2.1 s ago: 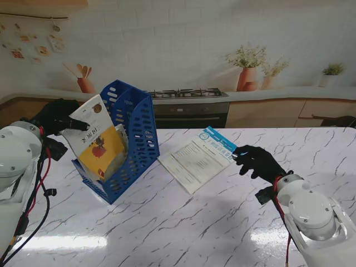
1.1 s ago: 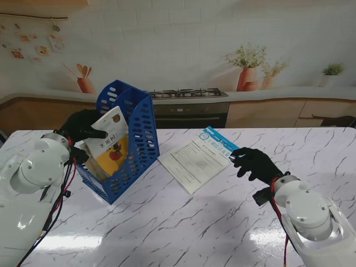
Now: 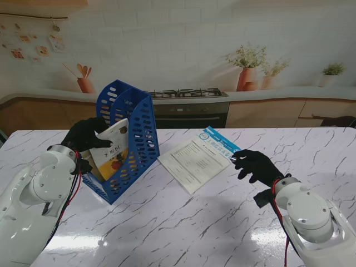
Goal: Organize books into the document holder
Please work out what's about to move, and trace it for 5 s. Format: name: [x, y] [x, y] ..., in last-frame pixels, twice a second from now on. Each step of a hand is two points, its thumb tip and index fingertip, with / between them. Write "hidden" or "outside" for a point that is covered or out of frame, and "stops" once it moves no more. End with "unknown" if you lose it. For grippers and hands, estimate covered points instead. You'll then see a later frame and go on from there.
left hand: [112, 144]/[109, 127] [113, 145]/[110, 129] [115, 141]/[114, 131] [117, 140]/[115, 129] [119, 133]/[115, 121] [130, 127]/[125, 115] [148, 140]/[146, 128] [166, 153]/[167, 142] [176, 163]/[177, 153] [170, 169]/[171, 160] [167, 174]/[169, 165]
right hand: [231, 160]/[233, 155] [231, 160]/[233, 156] [231, 160]/[233, 156] [232, 160]/[233, 156] [233, 159]/[234, 155] [233, 159]/[235, 154] [233, 161]/[234, 156] [232, 162]/[234, 158] [224, 164]/[225, 160] [201, 166]/[201, 161] [189, 168]/[190, 163]

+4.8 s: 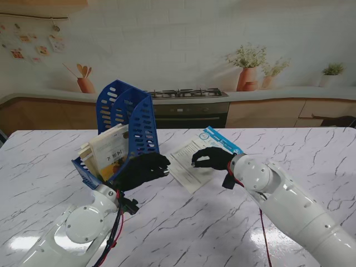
white booklet with blue header: [200, 159] [200, 159] [200, 164] [205, 177] [206, 180] [206, 180] [207, 183] [209, 202] [212, 209] [212, 210] [206, 209]
left hand: [168, 172]/[170, 164] [166, 176]/[168, 167] [165, 177]/[167, 169] [165, 176]/[166, 169] [166, 176]/[167, 169] [165, 176]/[166, 169] [165, 176]/[166, 170] [165, 175]/[166, 170] [167, 176]/[168, 170] [168, 176]/[169, 171] [170, 179]/[170, 173]
right hand: [192, 165]/[192, 160] [184, 175]/[184, 170] [188, 191]/[187, 187] [201, 209]/[201, 204] [220, 200]/[221, 194] [195, 185]/[195, 180] [189, 202]/[189, 198] [202, 227]/[200, 223] [219, 216]/[219, 211] [237, 204]/[240, 207] [232, 197]/[235, 199]

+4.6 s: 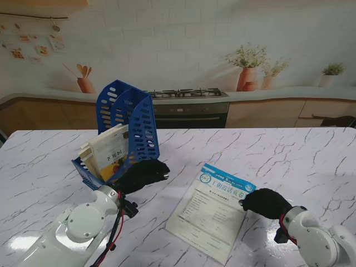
white booklet with blue header: [212, 210] [204, 209] [196, 207] [196, 207] [196, 207] [198, 207] [199, 207] [199, 207] [200, 207] [197, 208] [195, 208]
left hand: [168, 176]/[169, 171] [170, 179]/[171, 174] [172, 182]/[172, 177] [168, 179]/[169, 172] [166, 180]/[164, 176] [169, 188]/[167, 184] [171, 190]/[168, 186] [171, 186]/[168, 182] [172, 185]/[169, 182] [174, 186]/[171, 182] [177, 187]/[174, 182]
right hand: [240, 202]/[244, 207] [230, 196]/[233, 197] [220, 189]/[222, 186] [221, 183]/[231, 179] [215, 178]/[227, 180] [211, 174]/[222, 176] [211, 172]/[221, 174] [213, 171]/[224, 175] [212, 170]/[222, 176] [207, 172]/[214, 177] [203, 173]/[209, 178]

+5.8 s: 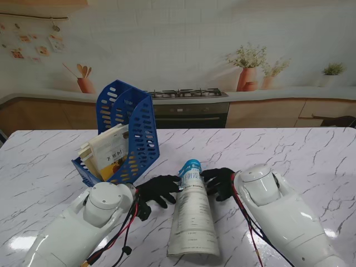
white booklet with blue header: [193, 209] [196, 210] [198, 213] [196, 214] [199, 216] [204, 223] [207, 231] [206, 234] [205, 225] [201, 203] [200, 186]
left hand: [182, 189]/[180, 179] [184, 182]/[180, 184] [184, 181]/[181, 183] [179, 180]/[170, 175] [178, 179]/[172, 174] [181, 186]/[181, 178] [184, 196]/[189, 183] [180, 202]/[185, 187] [177, 193]/[183, 177] [178, 170]/[183, 154] [178, 155]/[181, 141]
right hand: [200, 174]/[204, 180] [200, 174]/[204, 179] [200, 173]/[203, 178] [199, 174]/[202, 178] [200, 174]/[202, 179] [199, 173]/[202, 178] [198, 173]/[201, 177] [199, 173]/[201, 178] [204, 167]/[208, 174] [210, 157]/[217, 160] [212, 154]/[221, 147]

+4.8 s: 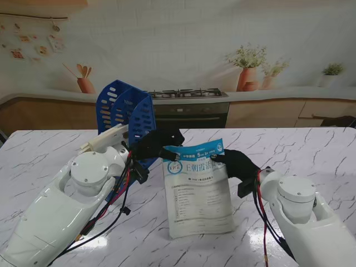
white booklet with blue header: [198, 190] [202, 181] [211, 177] [216, 169] [215, 164] [208, 163] [186, 159] [153, 156] [118, 150] [87, 142] [82, 133]
left hand: [179, 158]/[183, 142] [177, 150]/[179, 139] [181, 145]/[183, 132] [185, 149]/[190, 135] [186, 150]/[186, 136] [181, 148]/[180, 131] [163, 147]/[161, 124] [129, 145]/[127, 121] [93, 140]/[89, 116] [60, 133]/[55, 110] [52, 121]/[46, 98]
right hand: [211, 157]/[219, 152] [214, 150]/[224, 139] [213, 147]/[221, 131] [214, 140]/[223, 123] [212, 136]/[222, 118] [215, 132]/[221, 117] [232, 133]/[230, 123] [241, 139]/[238, 130] [240, 142]/[237, 134] [238, 145]/[235, 137] [238, 146]/[235, 138]

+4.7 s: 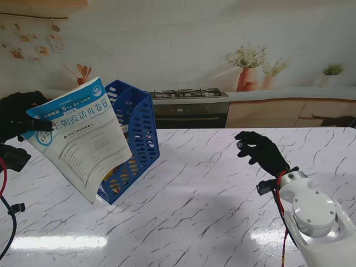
white booklet with blue header: [84, 136] [81, 130] [75, 127] [90, 119] [100, 121] [107, 133] [111, 143] [112, 145] [112, 145] [115, 144] [116, 144]
left hand: [55, 126]/[49, 102] [50, 117]/[43, 95] [44, 116]/[35, 93] [64, 108]/[58, 86] [77, 108]/[73, 88] [89, 123]/[88, 104] [97, 134]/[96, 115] [101, 137]/[99, 118] [107, 136]/[101, 118] [102, 126]/[99, 109] [102, 112]/[99, 93]

